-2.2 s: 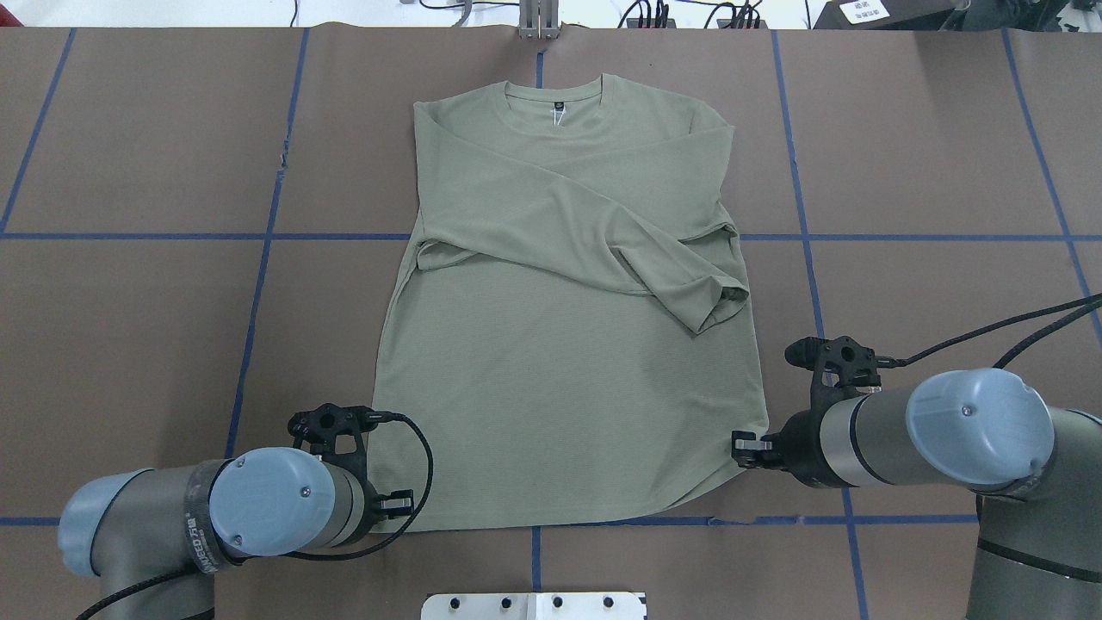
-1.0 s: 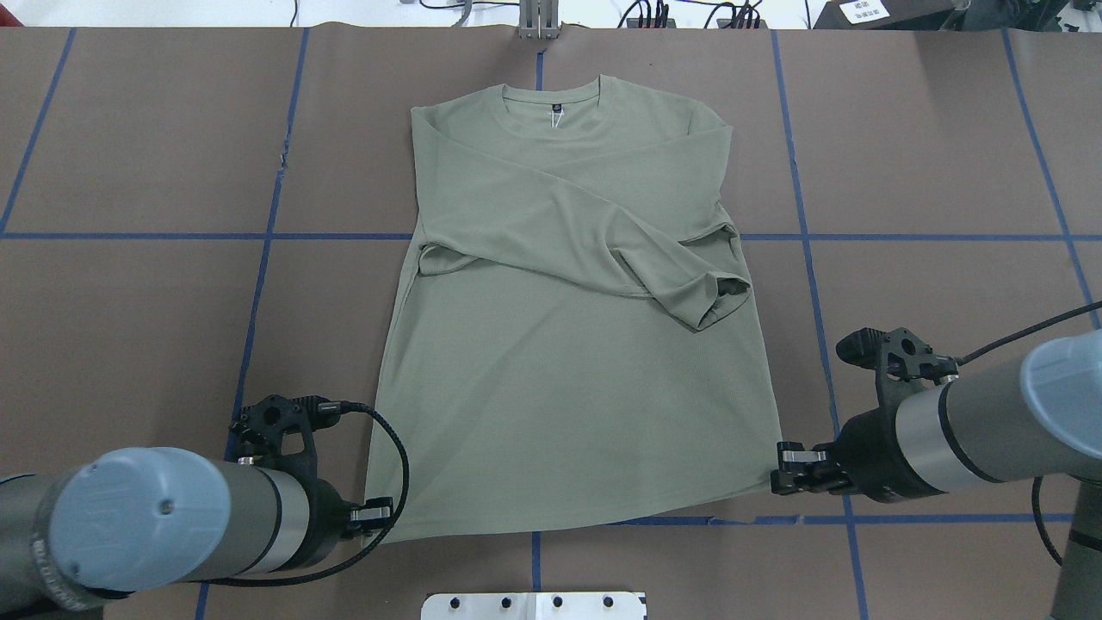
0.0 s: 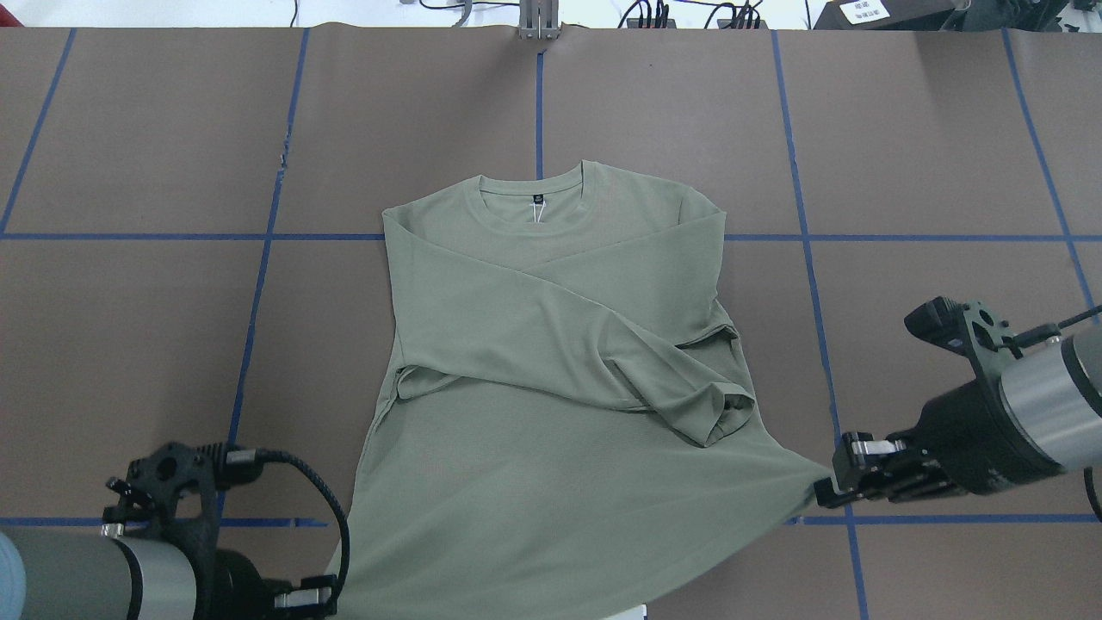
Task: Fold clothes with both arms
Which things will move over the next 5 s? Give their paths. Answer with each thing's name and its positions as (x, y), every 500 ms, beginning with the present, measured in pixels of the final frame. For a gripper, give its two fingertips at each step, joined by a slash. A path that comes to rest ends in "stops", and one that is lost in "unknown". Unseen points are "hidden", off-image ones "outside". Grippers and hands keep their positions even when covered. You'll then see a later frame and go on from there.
olive green shirt: (561, 406) (558, 333) (555, 316) (553, 306) (551, 299) stops
robot's left gripper: (321, 613)/(323, 613) (325, 410)/(326, 409) (331, 304)/(332, 303) (336, 242)/(338, 241) (339, 226)/(341, 226) (344, 221)/(345, 221) (355, 214)/(356, 214) (356, 207)/(357, 206) (354, 204)/(364, 201) (334, 203)/(394, 185) (340, 197)/(402, 177)
robot's right gripper: (819, 503)/(822, 504) (801, 382)/(803, 383) (766, 299)/(768, 300) (748, 235)/(751, 236) (736, 197)/(739, 199) (737, 190)/(739, 191) (718, 177)/(721, 178) (708, 181)/(711, 182) (708, 179)/(715, 182) (704, 187)/(750, 200) (730, 309)/(790, 320)

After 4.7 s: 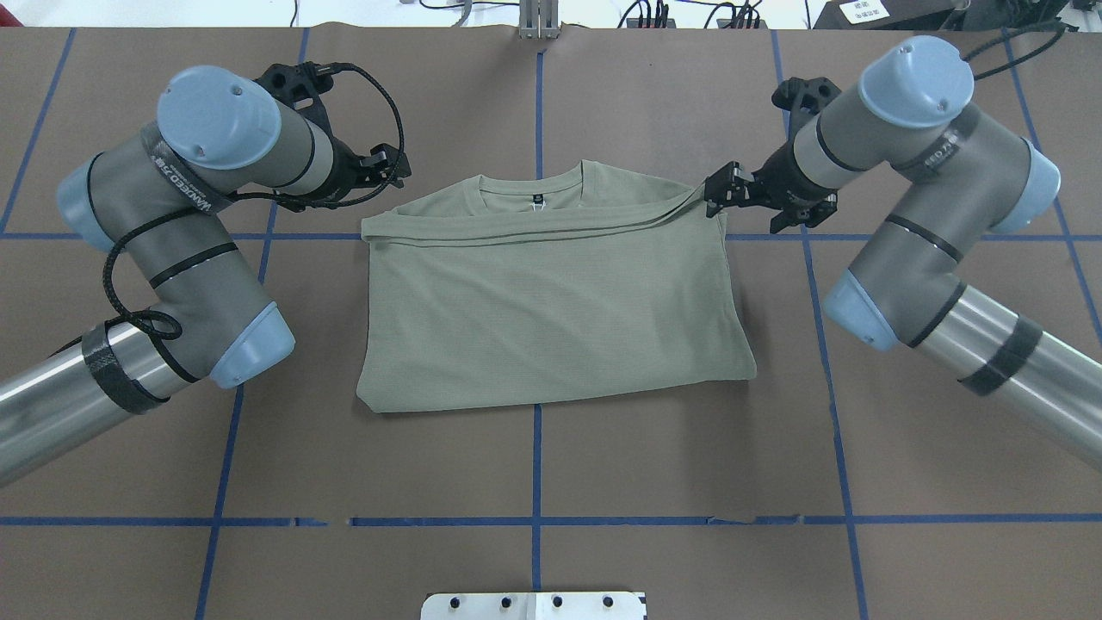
olive green shirt: (553, 293) (553, 293) (553, 293) (553, 293) (558, 297) (590, 324) (665, 384) (709, 422) (713, 430) (716, 439) (716, 439)
robot's left gripper: (336, 201)/(397, 182) (341, 196)/(403, 176) (343, 198)/(405, 178) (341, 200)/(403, 180) (338, 202)/(400, 183) (341, 200)/(404, 180) (345, 198)/(407, 178) (353, 204)/(417, 184) (375, 231)/(439, 214) (432, 334)/(496, 315) (466, 431)/(526, 398)
robot's right gripper: (712, 218)/(766, 231) (725, 338)/(785, 347) (716, 364)/(767, 369) (730, 367)/(748, 369) (739, 368)/(740, 368) (795, 410)/(796, 410) (889, 519)/(890, 520) (914, 613)/(916, 614) (882, 618)/outside (848, 472)/(919, 493) (819, 331)/(881, 360)

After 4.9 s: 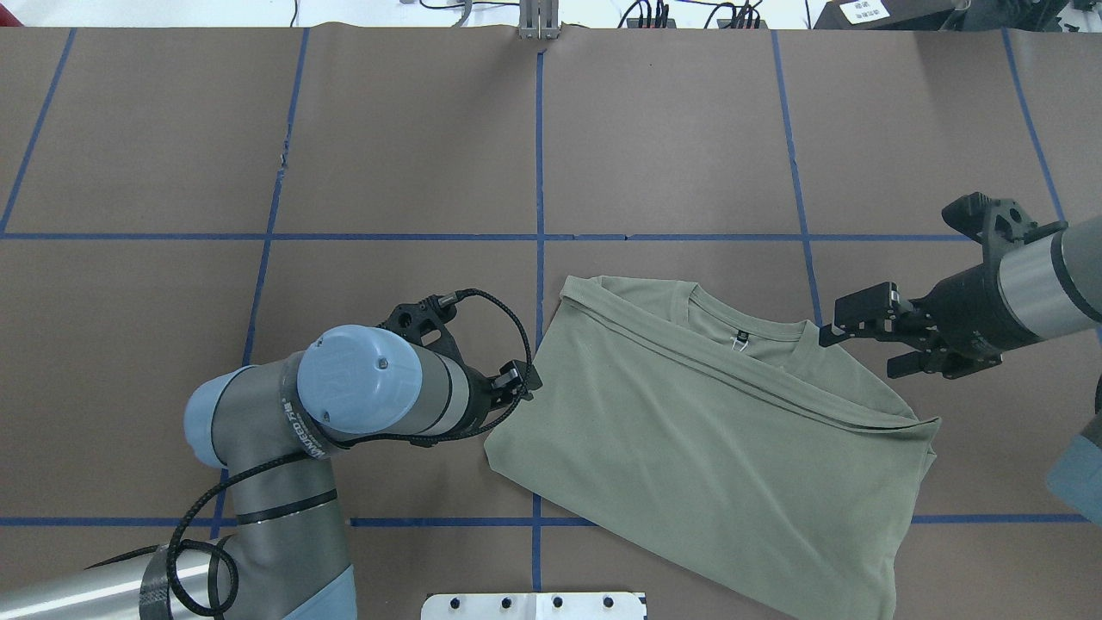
olive green shirt: (716, 439) (716, 439) (716, 439) (716, 439) (719, 438) (671, 401) (616, 360) (592, 332) (581, 310) (573, 293) (573, 293)
robot's left gripper: (465, 422)/(525, 391) (471, 450)/(525, 414) (481, 458)/(531, 424) (506, 449)/(520, 440) (508, 425)/(509, 424) (469, 327)/(471, 326) (430, 237)/(431, 236) (464, 141)/(465, 140) (477, 109)/(486, 103) (458, 87)/(505, 64) (393, 119)/(451, 97)
robot's right gripper: (822, 341)/(884, 369) (816, 316)/(877, 346) (819, 310)/(880, 341) (822, 307)/(883, 338) (825, 303)/(885, 335) (829, 296)/(889, 328) (824, 287)/(884, 319) (822, 283)/(882, 316) (820, 281)/(880, 314) (790, 285)/(850, 314) (710, 306)/(777, 321)

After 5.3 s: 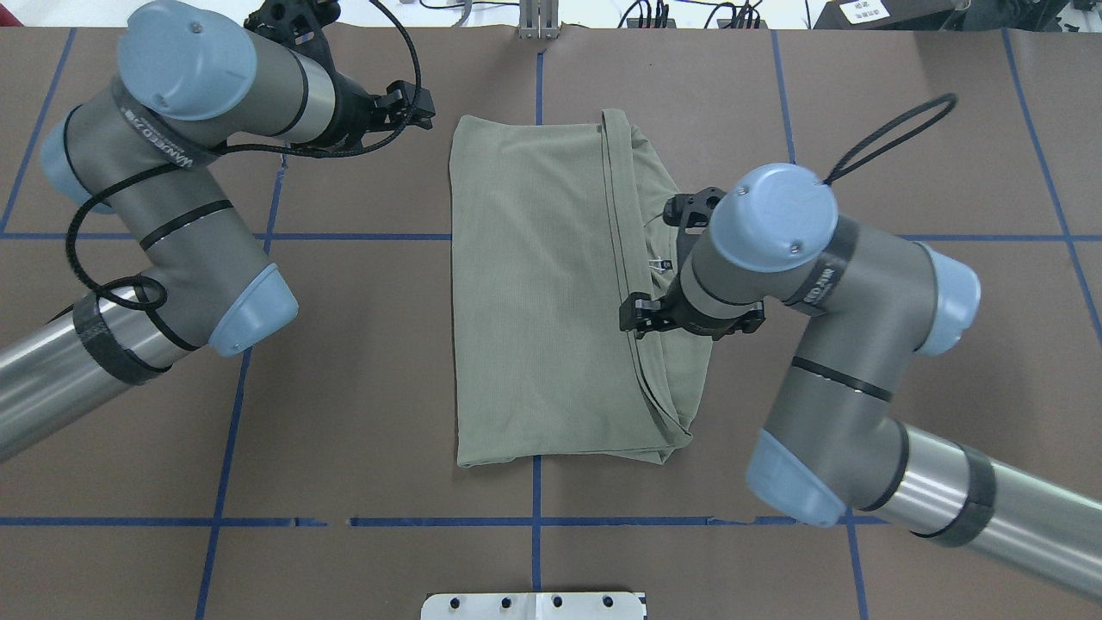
robot's left gripper: (363, 145)/(425, 123) (357, 167)/(420, 146) (363, 178)/(427, 157) (366, 180)/(429, 159) (368, 180)/(431, 159) (377, 194)/(440, 173) (389, 202)/(451, 178) stops
robot's right gripper: (639, 333)/(709, 334) (610, 365)/(675, 352) (627, 389)/(691, 372) (637, 404)/(700, 386) (650, 409)/(712, 390) (682, 399)/(744, 380) (724, 395)/(788, 375) (671, 337)/(735, 318) (609, 290)/(668, 272) (610, 283)/(669, 265) (632, 287)/(689, 269)

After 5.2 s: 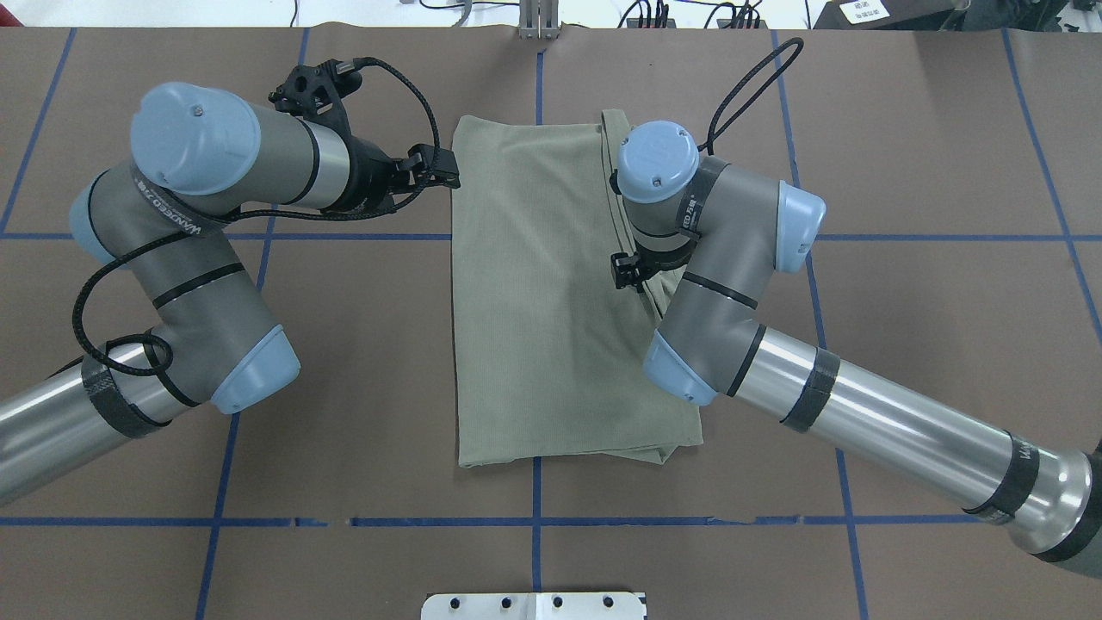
robot's right gripper: (641, 287)/(699, 269) (691, 266)/(749, 248) (681, 240)/(741, 222) (633, 209)/(691, 191) (622, 203)/(677, 185) (634, 204)/(688, 186) (678, 182)/(733, 163) (682, 164)/(737, 144) (620, 145)/(674, 124) (619, 158)/(671, 136) (637, 153)/(689, 132)

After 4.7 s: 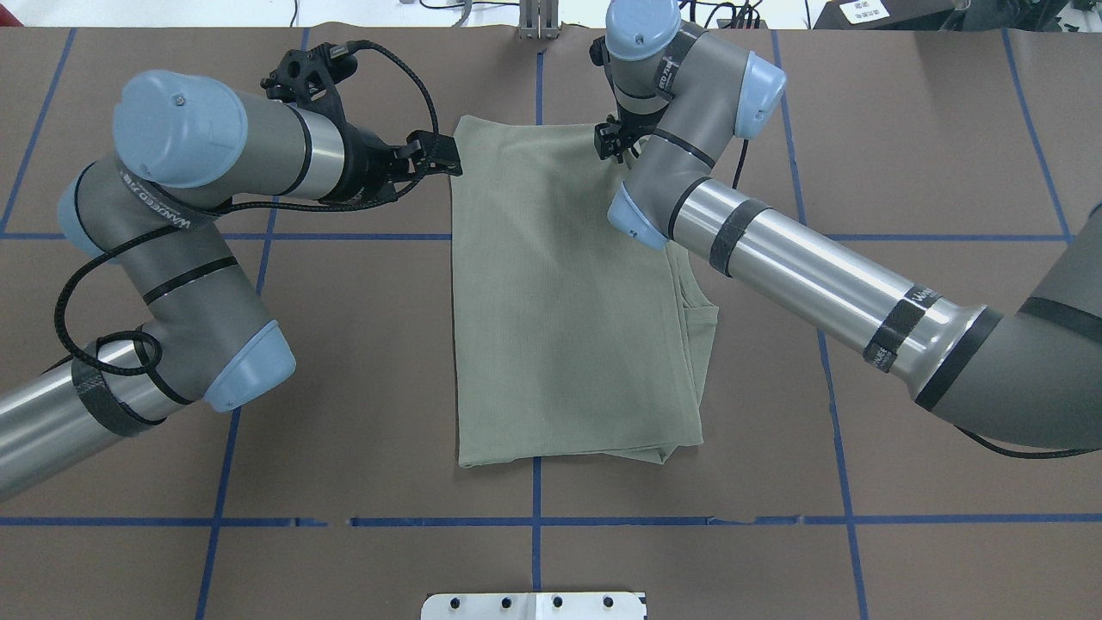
robot's left gripper: (397, 191)/(457, 168) (399, 191)/(458, 167) (401, 191)/(460, 167) (410, 223)/(469, 197) (423, 324)/(480, 291) (445, 416)/(504, 381) (463, 473)/(521, 437) (458, 474)/(513, 438) (453, 461)/(504, 428) (461, 457)/(503, 430) (470, 455)/(496, 438)
robot's right gripper: (621, 158)/(673, 137) (648, 148)/(700, 127) (660, 135)/(713, 115) (650, 134)/(707, 116) (695, 183)/(756, 169) (748, 230)/(813, 220) (759, 244)/(825, 234) (750, 249)/(816, 240) stops

